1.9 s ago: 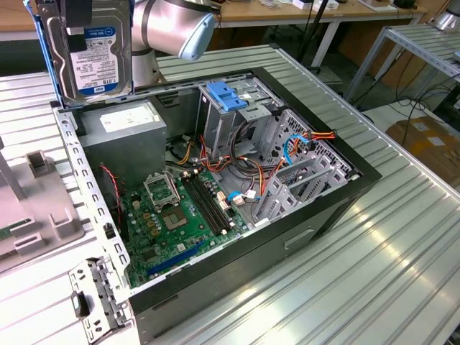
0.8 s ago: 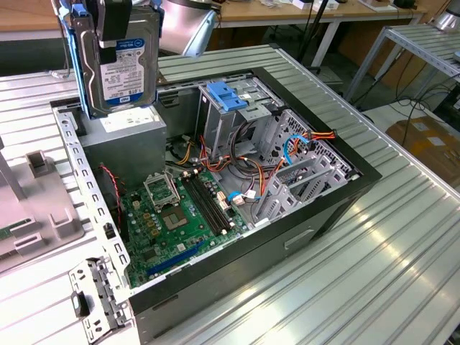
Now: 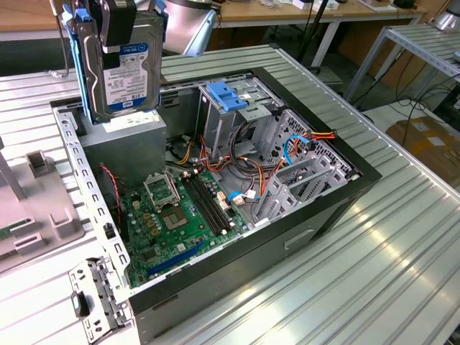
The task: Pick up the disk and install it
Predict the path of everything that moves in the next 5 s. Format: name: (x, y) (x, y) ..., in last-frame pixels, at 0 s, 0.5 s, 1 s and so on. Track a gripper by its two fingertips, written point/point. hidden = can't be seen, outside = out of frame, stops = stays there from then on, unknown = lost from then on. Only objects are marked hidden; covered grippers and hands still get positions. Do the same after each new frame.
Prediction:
hard disk in blue caddy: (119, 68) (122, 71) (125, 74) (128, 77) (130, 80) (133, 84) (135, 87) (137, 90) (140, 94) (143, 98) (147, 101)
gripper: (103, 55)/(111, 67) (105, 58)/(114, 71) (108, 62)/(117, 75) (110, 65)/(119, 78) (113, 69)/(122, 82) (115, 72)/(124, 85) (118, 75)/(127, 89) (120, 78)/(129, 91) (122, 81)/(132, 95) (126, 85)/(136, 100) (129, 90)/(140, 104)

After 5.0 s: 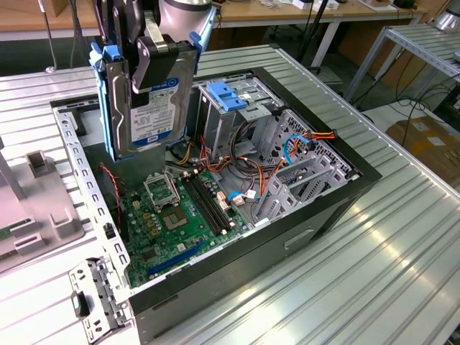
hard disk in blue caddy: (147, 101) (150, 105) (154, 109) (157, 113) (161, 116) (164, 119) (167, 122) (170, 125) (174, 128) (179, 129) (185, 131)
gripper: (129, 90)/(140, 104) (133, 93)/(144, 108) (137, 98)/(148, 113) (140, 102)/(151, 117) (143, 105)/(154, 121) (147, 109)/(158, 125) (150, 112)/(161, 128) (153, 115)/(164, 131) (156, 118)/(168, 135) (162, 121)/(174, 137) (168, 120)/(181, 137)

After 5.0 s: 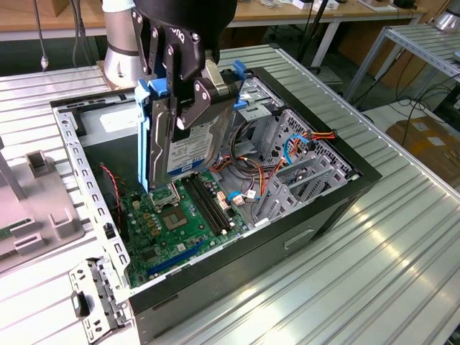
hard disk in blue caddy: (185, 131) (189, 131) (194, 133) (198, 134) (203, 136) (207, 137) (212, 139) (216, 141) (221, 142) (224, 143) (228, 144)
gripper: (168, 120)/(181, 137) (172, 120)/(185, 137) (177, 121)/(189, 137) (181, 123)/(194, 139) (185, 124)/(198, 141) (189, 125)/(201, 142) (193, 127)/(206, 144) (198, 129)/(211, 145) (203, 130)/(216, 147) (206, 131)/(219, 148) (210, 132)/(224, 149)

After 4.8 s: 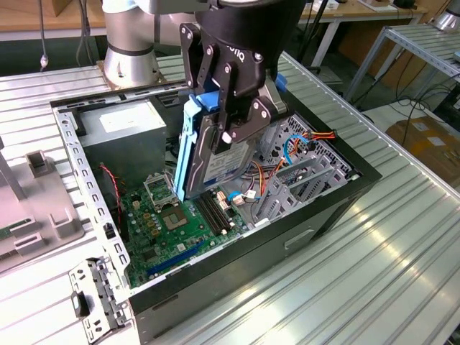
hard disk in blue caddy: (226, 144) (231, 145) (236, 145) (240, 146) (244, 147) (249, 147) (254, 147) (257, 147) (259, 149) (260, 150) (261, 151)
gripper: (208, 132)/(221, 148) (213, 132)/(227, 149) (218, 133)/(232, 150) (222, 134)/(235, 150) (225, 134)/(239, 151) (232, 135)/(246, 151) (237, 136)/(251, 152) (241, 136)/(255, 152) (243, 137)/(257, 153) (245, 138)/(259, 155) (246, 140)/(260, 156)

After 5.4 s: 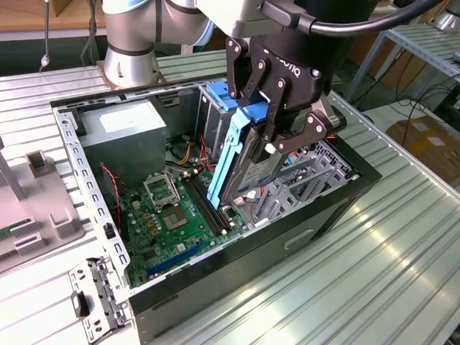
hard disk in blue caddy: (262, 152) (263, 153) (263, 154) (264, 155) (265, 156) (265, 156) (266, 156) (268, 155) (271, 155) (273, 154) (275, 153)
gripper: (246, 140)/(261, 157) (247, 141)/(261, 157) (247, 141)/(262, 158) (248, 142)/(262, 159) (249, 143)/(263, 160) (249, 143)/(264, 160) (250, 143)/(264, 160) (253, 142)/(267, 159) (256, 142)/(270, 158) stops

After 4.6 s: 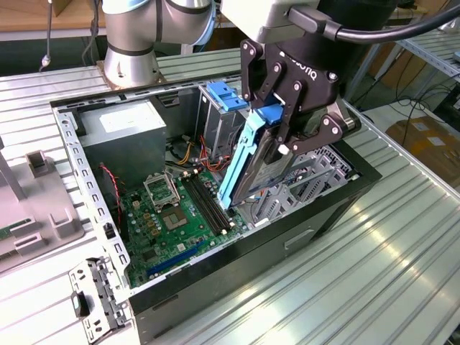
hard disk in blue caddy: (274, 154) (276, 153) (278, 153) (280, 152) (283, 151) (286, 150) (289, 149) (292, 149) (295, 148) (298, 147) (301, 146)
gripper: (257, 141)/(272, 158) (259, 141)/(274, 157) (261, 140)/(276, 156) (264, 139)/(279, 155) (267, 138)/(282, 154) (270, 137)/(284, 153) (273, 136)/(288, 152) (276, 135)/(291, 151) (279, 134)/(294, 150) (282, 134)/(297, 149) (284, 133)/(299, 148)

